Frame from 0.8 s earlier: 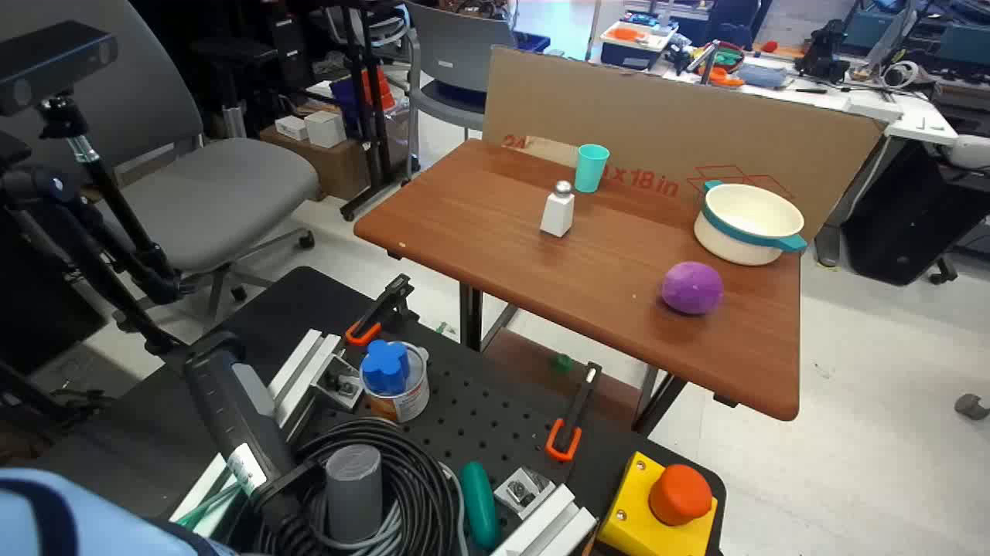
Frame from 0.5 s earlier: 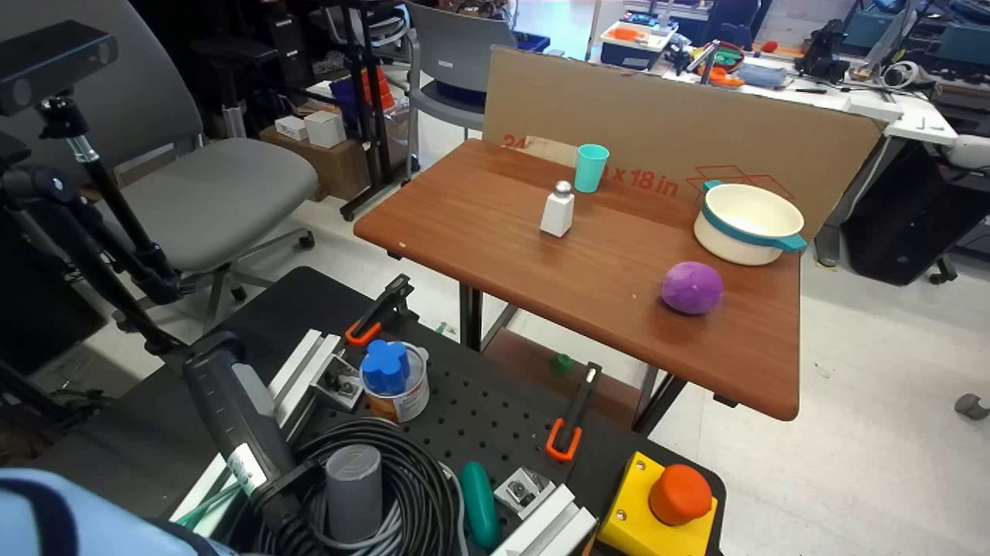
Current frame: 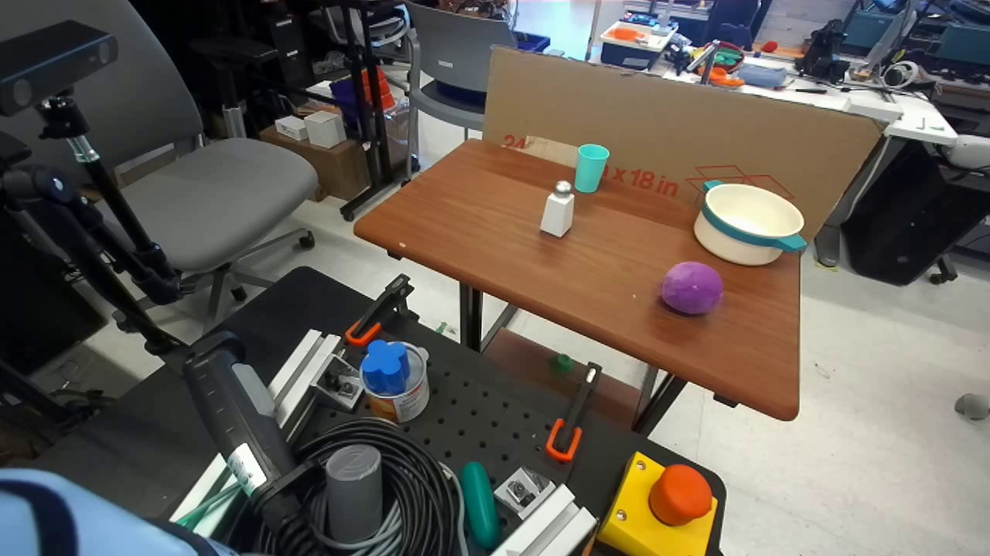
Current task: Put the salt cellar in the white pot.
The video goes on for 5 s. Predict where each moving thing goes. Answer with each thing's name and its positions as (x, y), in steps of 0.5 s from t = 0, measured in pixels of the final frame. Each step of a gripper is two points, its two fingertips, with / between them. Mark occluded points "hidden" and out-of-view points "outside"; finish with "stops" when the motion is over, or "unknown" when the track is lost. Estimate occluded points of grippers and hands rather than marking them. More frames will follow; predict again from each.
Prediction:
white salt cellar: (558, 210) (558, 210) (558, 210) (558, 210) (558, 210) (558, 210) (583, 170) (674, 121) (784, 100) (797, 155) (779, 185)
gripper: outside (654, 81)/(551, 48) (611, 163)/(543, 140) (594, 177)/(536, 156) (591, 190)/(538, 170) (578, 206)/(547, 195) (580, 185)/(561, 179) (691, 93)/(665, 89) (815, 90)/(784, 86) (824, 154)/(795, 148) (795, 182)/(770, 175)

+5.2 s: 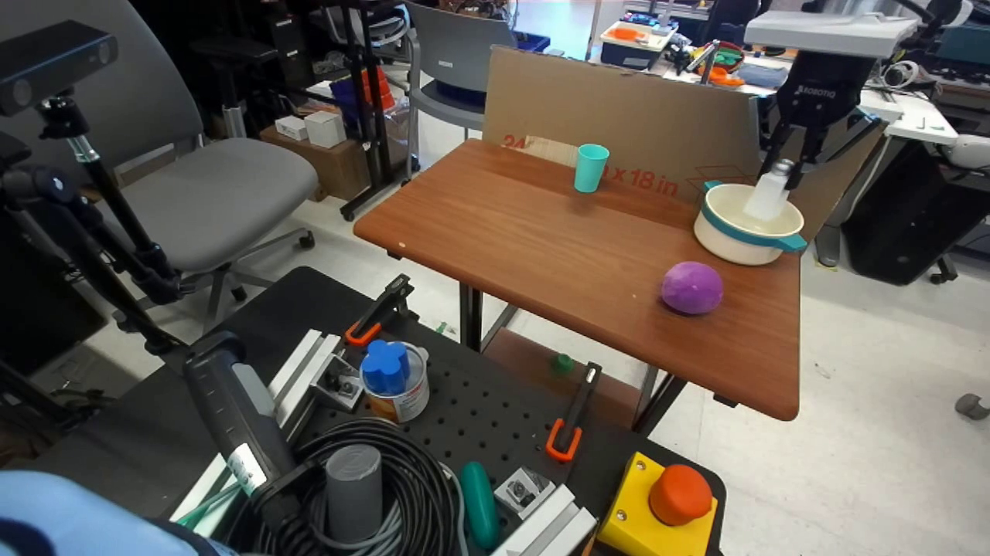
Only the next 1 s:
white salt cellar: (769, 193) (746, 210) (739, 213)
gripper: (788, 190)/(764, 183) (762, 209)/(741, 201) (780, 192)/(731, 176)

